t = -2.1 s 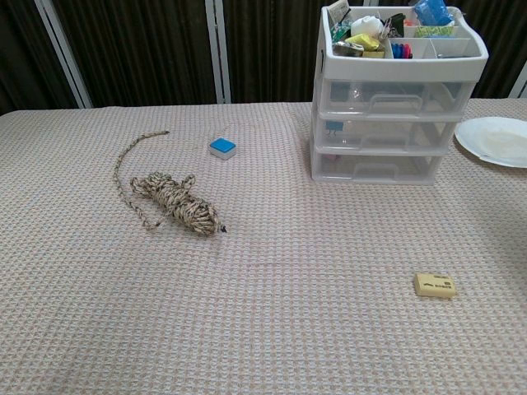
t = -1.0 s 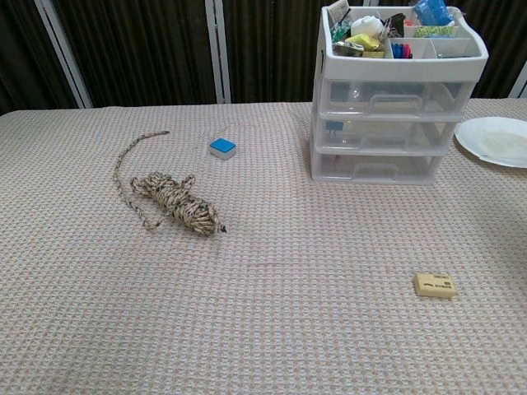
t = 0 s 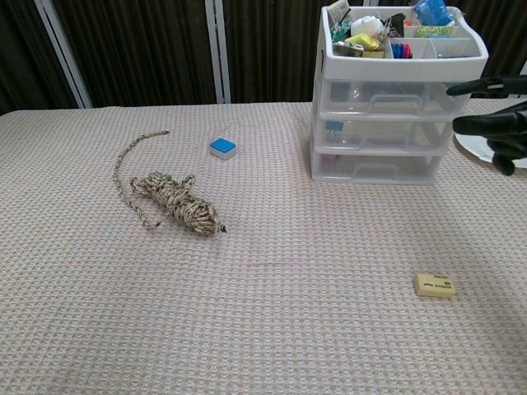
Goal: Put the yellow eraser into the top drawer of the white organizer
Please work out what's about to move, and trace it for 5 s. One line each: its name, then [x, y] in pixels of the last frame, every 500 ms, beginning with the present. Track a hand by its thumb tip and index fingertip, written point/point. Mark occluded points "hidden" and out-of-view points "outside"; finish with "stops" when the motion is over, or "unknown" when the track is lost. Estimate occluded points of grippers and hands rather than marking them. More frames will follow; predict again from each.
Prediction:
black and grey robot hand: [455, 125]/[448, 91] [404, 109]/[406, 100] [378, 118]/[384, 116] [370, 111]/[377, 109] [366, 103]/[375, 102] [359, 97]/[368, 97] [357, 101]/[365, 100] [356, 109]/[364, 108] [357, 113]/[366, 112] [370, 107]/[376, 95] [387, 96]/[391, 66]

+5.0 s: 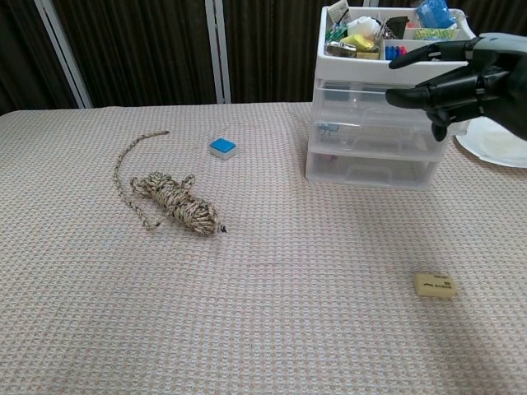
translucent top drawer: [390, 102] [390, 102] [390, 102] [390, 102] [391, 106] [392, 109] [395, 116] [398, 122] stops
black and grey robot hand: [387, 96]/[391, 66] [421, 132]/[419, 95] [419, 119]/[420, 83] [416, 122]/[418, 87] [416, 127]/[418, 105] [417, 130]/[418, 109] [423, 137]/[423, 115] [425, 136]/[426, 89] [456, 121]/[449, 49] [503, 165]/[480, 94] [466, 234]/[446, 170]

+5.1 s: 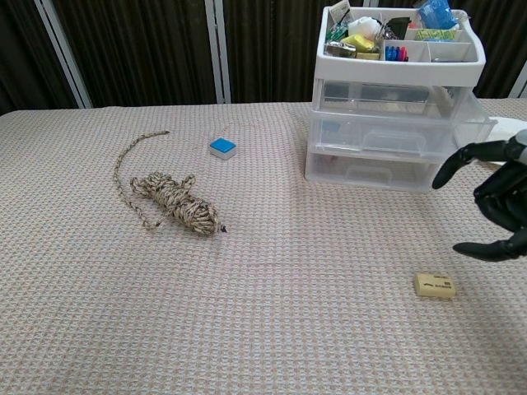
yellow eraser: [435, 285] [435, 285] [435, 285] [435, 285] [434, 284] [437, 268] [471, 210] [511, 143] [502, 88] [472, 67] [428, 100]
black and grey robot hand: [455, 248]/[436, 186] [436, 272]/[423, 221] [435, 291]/[430, 251] [435, 294]/[432, 261] [435, 294]/[434, 266] [439, 280]/[441, 257] [471, 223]/[477, 201] [513, 158]/[522, 136] [502, 104]/[512, 80] [470, 80]/[477, 58] [435, 91]/[443, 66]

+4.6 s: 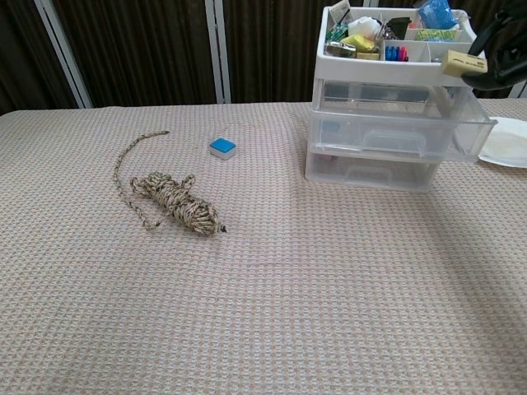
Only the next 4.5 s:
yellow eraser: [464, 65] [418, 109] [409, 124] [403, 132] [403, 132] [403, 132] [405, 129] [403, 117] [398, 105] [396, 100]
translucent top drawer: [399, 123] [399, 123] [399, 123] [399, 123] [399, 123] [399, 123] [399, 121] [395, 111] [391, 101] [389, 98]
black and grey robot hand: [464, 77]/[470, 56] [427, 95]/[436, 69] [424, 83]/[431, 50] [432, 120]/[418, 54] [442, 205]/[395, 107] [436, 238]/[381, 152] [435, 232]/[383, 152] [433, 215]/[386, 136] [434, 198]/[391, 123] [435, 191]/[394, 118]

